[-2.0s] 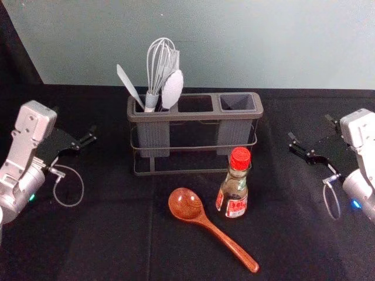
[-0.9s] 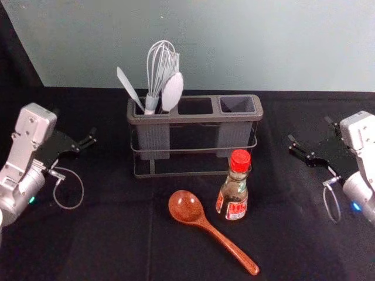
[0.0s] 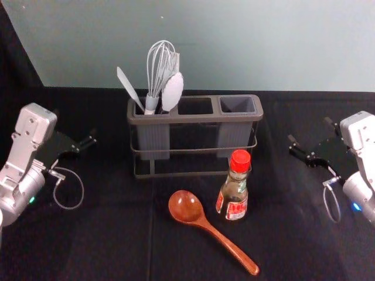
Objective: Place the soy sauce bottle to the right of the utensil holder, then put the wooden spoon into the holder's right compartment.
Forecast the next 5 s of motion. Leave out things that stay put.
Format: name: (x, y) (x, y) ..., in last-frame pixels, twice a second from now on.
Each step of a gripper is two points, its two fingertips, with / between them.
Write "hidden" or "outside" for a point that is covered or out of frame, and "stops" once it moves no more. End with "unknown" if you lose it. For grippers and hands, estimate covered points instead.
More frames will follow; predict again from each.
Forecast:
red-capped soy sauce bottle: (234, 186) (234, 186) (234, 186) (234, 186) (234, 186) (234, 186) (236, 185) (238, 182) (248, 172) (261, 157) (275, 143)
robot's right gripper: (293, 143)/(327, 126) (293, 143)/(327, 126) (295, 161)/(329, 140) (284, 191)/(318, 168) (246, 194)/(276, 168) (219, 175)/(248, 150) (223, 171)/(243, 154) (231, 166)/(243, 156) (259, 149)/(272, 139) (295, 130)/(308, 123) (288, 118)/(301, 112)

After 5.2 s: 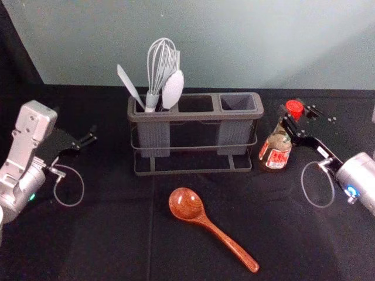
robot's right gripper: (283, 116)/(295, 111) (277, 111)/(290, 106) (272, 112)/(297, 103) (276, 114)/(311, 97) (254, 141)/(288, 120) (211, 182)/(242, 159) (188, 203)/(219, 179) (186, 202)/(216, 179) (185, 203)/(216, 178) (177, 210)/(207, 183) (177, 216)/(205, 190)

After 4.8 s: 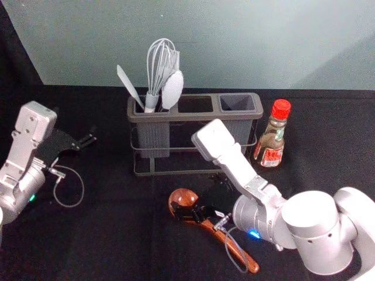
wooden spoon: (210, 226) (210, 226) (210, 226) (210, 226) (210, 226) (210, 226) (210, 226) (210, 226) (210, 226) (213, 227) (219, 221)
robot's right gripper: (177, 213)/(206, 187) (173, 220)/(201, 194) (170, 222)/(198, 196) (169, 223)/(196, 197) (170, 226)/(197, 199) (171, 226)/(198, 200) (173, 227)/(200, 201) (173, 227)/(200, 201) (172, 228)/(199, 201) (176, 225)/(198, 203) (183, 218)/(206, 196)

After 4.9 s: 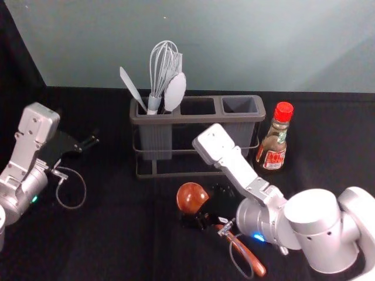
wooden spoon: (216, 223) (231, 211) (242, 194) (250, 176) (258, 170) (262, 166) (257, 144) (238, 83) (226, 44) (227, 40) (229, 51)
robot's right gripper: (180, 219)/(204, 196) (195, 207)/(220, 185) (206, 183)/(236, 161) (221, 161)/(255, 138) (237, 156)/(273, 134) (237, 156)/(272, 134) (232, 138)/(268, 116) (212, 73)/(248, 49) (200, 32)/(236, 8) (205, 24)/(241, 4) (207, 37)/(242, 19)

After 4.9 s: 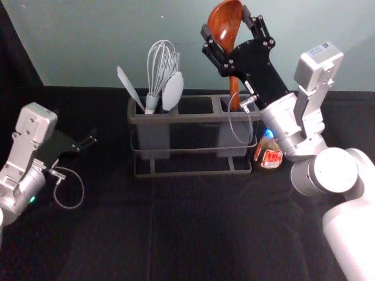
wooden spoon: (229, 49) (231, 60) (233, 70) (235, 81) (234, 91) (233, 102) (230, 103) stops
robot's right gripper: (207, 35)/(241, 17) (210, 46)/(243, 30) (212, 56)/(245, 41) (213, 68)/(245, 53) (214, 75)/(246, 61) (213, 78)/(251, 61) (215, 72)/(253, 56) (262, 35)/(305, 18) (312, 43)/(355, 21) (315, 102)/(352, 83) (301, 127)/(334, 108)

